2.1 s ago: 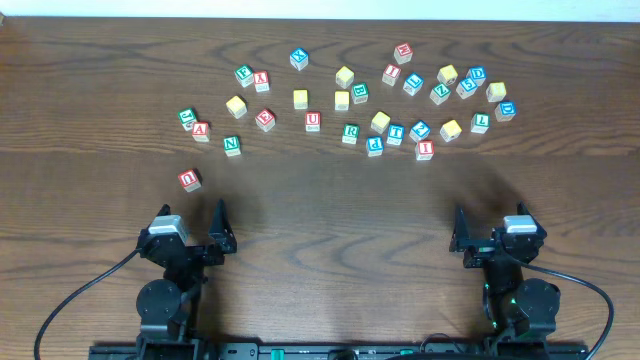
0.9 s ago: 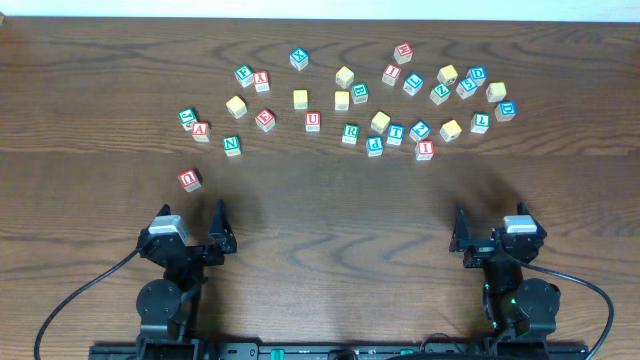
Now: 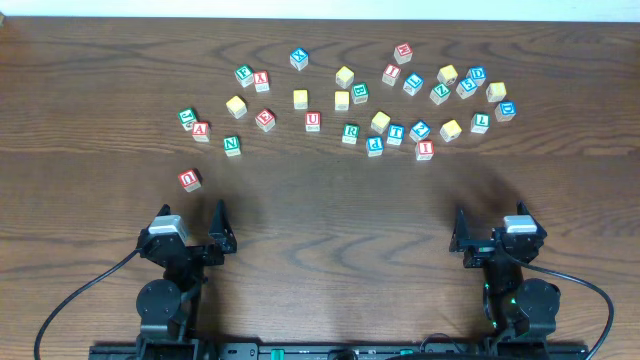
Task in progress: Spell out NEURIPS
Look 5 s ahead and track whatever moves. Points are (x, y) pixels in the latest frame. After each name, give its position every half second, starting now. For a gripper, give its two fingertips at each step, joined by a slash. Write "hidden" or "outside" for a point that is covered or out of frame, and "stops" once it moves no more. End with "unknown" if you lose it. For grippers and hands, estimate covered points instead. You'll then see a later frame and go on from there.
robot's left gripper: (169, 206)/(219, 202) (168, 206)/(219, 201) (168, 206)/(219, 201) (174, 203)/(223, 200) (168, 168)/(223, 165) (173, 123)/(229, 123) (178, 121)/(232, 121) (188, 126)/(236, 120) (186, 123)/(233, 116) (191, 131)/(236, 123) (197, 138)/(241, 130)

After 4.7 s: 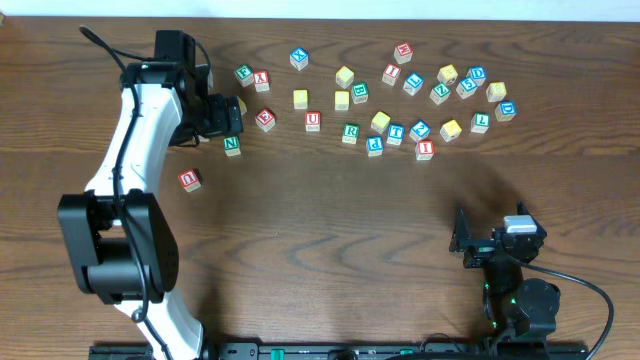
robot's left gripper: (193, 134)/(238, 126) (198, 137)/(242, 129) (203, 140)/(245, 133) (206, 143)/(247, 136) (206, 142)/(246, 135) (206, 147)/(246, 141) (217, 149)/(245, 145) (220, 149)/(242, 146) (224, 148)/(238, 146) (225, 148)/(237, 146) (221, 138)/(233, 136)

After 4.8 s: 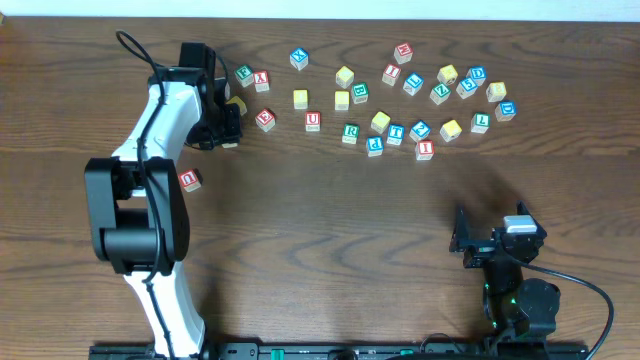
robot's left gripper: (223, 139)/(235, 138) (231, 137)/(243, 136) (248, 132)/(261, 133) (258, 185)/(271, 185) (261, 200)/(274, 199) (265, 202)/(277, 201) (264, 197)/(276, 196) (263, 198)/(275, 198) (266, 196)/(277, 196) (257, 193)/(269, 192) (259, 196)/(270, 196)

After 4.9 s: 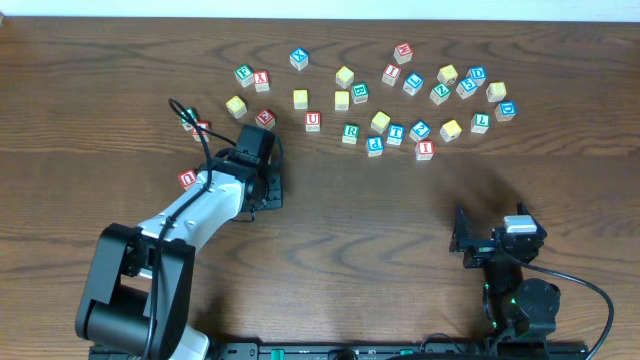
robot's left gripper: (259, 197)/(270, 196) (259, 196)/(270, 196) (257, 200)/(275, 199) (257, 199)/(277, 198) (256, 194)/(279, 194) (252, 173)/(277, 173) (240, 126)/(271, 129) (243, 104)/(273, 102) (245, 89)/(270, 78) (245, 89)/(269, 76) (248, 107)/(272, 95)

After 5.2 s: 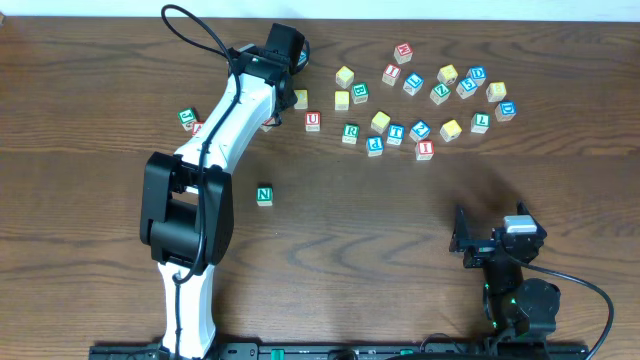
robot's left gripper: (248, 108)/(272, 96) (250, 118)/(274, 107) (254, 118)/(273, 109) (253, 119)/(274, 109) (252, 121)/(274, 111) (253, 124)/(274, 115) (257, 123)/(271, 116) (259, 121)/(269, 117) (258, 121)/(269, 116) (252, 91)/(265, 87) (246, 104)/(259, 103)

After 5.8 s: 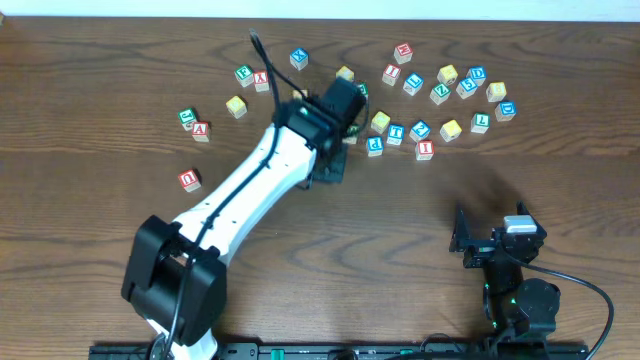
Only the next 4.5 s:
robot's left gripper: (309, 166)/(321, 168) (304, 189)/(316, 191) (298, 203)/(309, 204) (294, 198)/(305, 199) (286, 195)/(298, 196) (282, 197)/(294, 197) stops

